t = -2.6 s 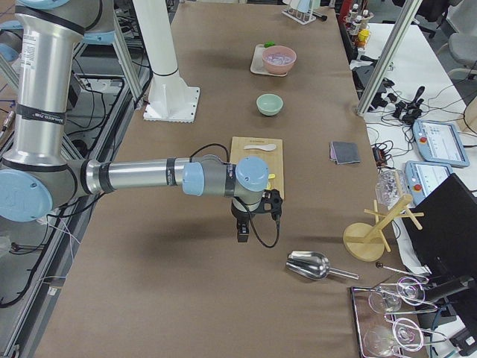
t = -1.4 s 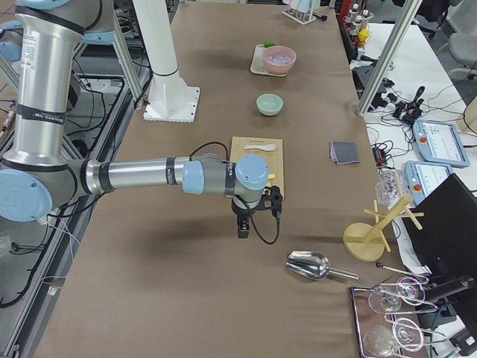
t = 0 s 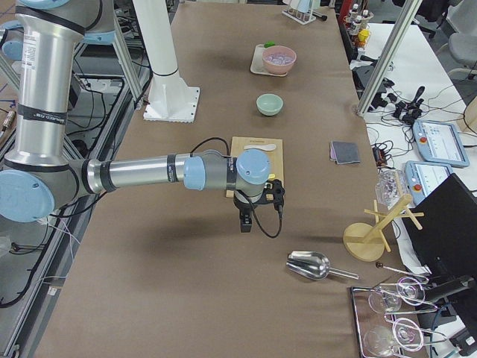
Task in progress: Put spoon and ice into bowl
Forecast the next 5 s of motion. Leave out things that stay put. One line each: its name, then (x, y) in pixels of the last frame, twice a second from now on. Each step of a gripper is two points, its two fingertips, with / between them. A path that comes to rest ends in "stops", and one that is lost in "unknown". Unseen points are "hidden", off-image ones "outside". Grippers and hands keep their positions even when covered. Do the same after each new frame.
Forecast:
robot's left gripper: outside outside outside outside/(286, 2) (288, 15)/(286, 21) (282, 35)/(280, 42) (281, 44)/(279, 50) (279, 52)/(277, 58) stops
robot's right gripper: (242, 201)/(244, 226) (250, 193)/(253, 217) (262, 179)/(268, 203) (267, 170)/(272, 194) (267, 168)/(273, 191) (273, 148)/(275, 172) (272, 136)/(273, 157) (271, 125)/(272, 146) (271, 121)/(271, 141) (270, 116)/(271, 136) (270, 116)/(271, 135)

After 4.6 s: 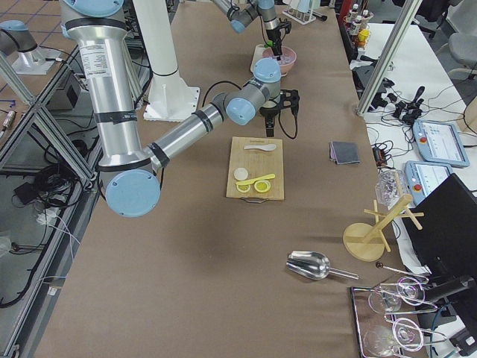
clear ice cube: (279, 60) (279, 60) (280, 57) (282, 54) (285, 51) (289, 50) (289, 54) (288, 58) (286, 63) (284, 67) (281, 70)
robot's left gripper: (279, 55)/(277, 60) (279, 56)/(278, 60) (279, 57)/(278, 60) (279, 54)/(279, 55) (284, 48)/(283, 49) (288, 48)/(287, 49) (290, 52)/(290, 53) (289, 55)/(289, 57) (286, 62)/(285, 63) (283, 66)/(283, 68) (281, 69)/(280, 70)
robot's right gripper: (270, 116)/(271, 135) (270, 116)/(271, 135) (270, 116)/(271, 135) (270, 116)/(270, 135) (267, 118)/(267, 137) (258, 125)/(257, 140) (254, 133)/(254, 146) (257, 137)/(258, 149) (259, 140)/(260, 150) (257, 142)/(258, 151) (256, 144)/(257, 151)

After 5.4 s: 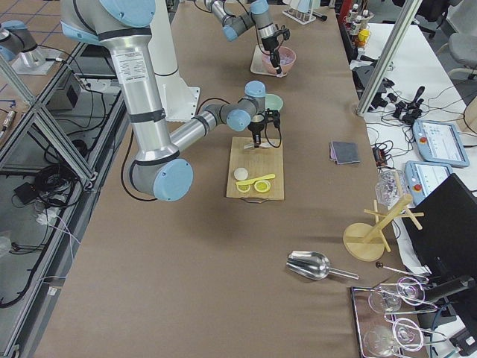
white spoon: (259, 145) (264, 135) (269, 124) (269, 115) (268, 106) (266, 101) (265, 98) (267, 100) (266, 102) (266, 104) (265, 106)
clear ice cube: (279, 74) hidden hidden hidden hidden (269, 110) stops
robot's left gripper: (278, 72)/(278, 74) (274, 83)/(274, 84) (272, 95)/(272, 97) (273, 88)/(272, 94) (285, 46)/(282, 54) (299, 8)/(295, 17) outside/(299, 0) outside/(299, 0) outside/(298, 1) outside outside
robot's right gripper: (256, 144)/(257, 146) (261, 131)/(262, 133) (266, 121)/(266, 124) (268, 115)/(268, 118) (266, 103)/(267, 106) (259, 98)/(259, 101) (261, 98)/(262, 100) (263, 99)/(264, 101) (265, 86)/(268, 98) (280, 84)/(285, 99) (296, 116)/(304, 133)

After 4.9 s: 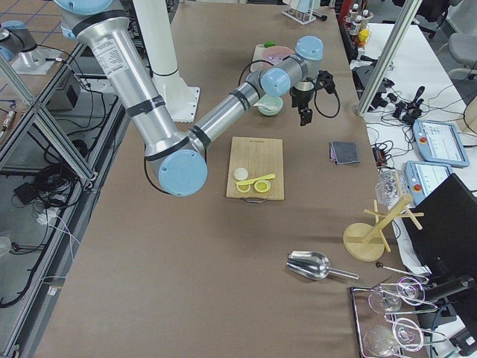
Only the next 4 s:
robot's right gripper: (293, 106)/(301, 122) (302, 140)/(309, 158) (299, 191)/(306, 212) (279, 216)/(283, 240) (264, 225)/(266, 250) (253, 225)/(252, 251) stops

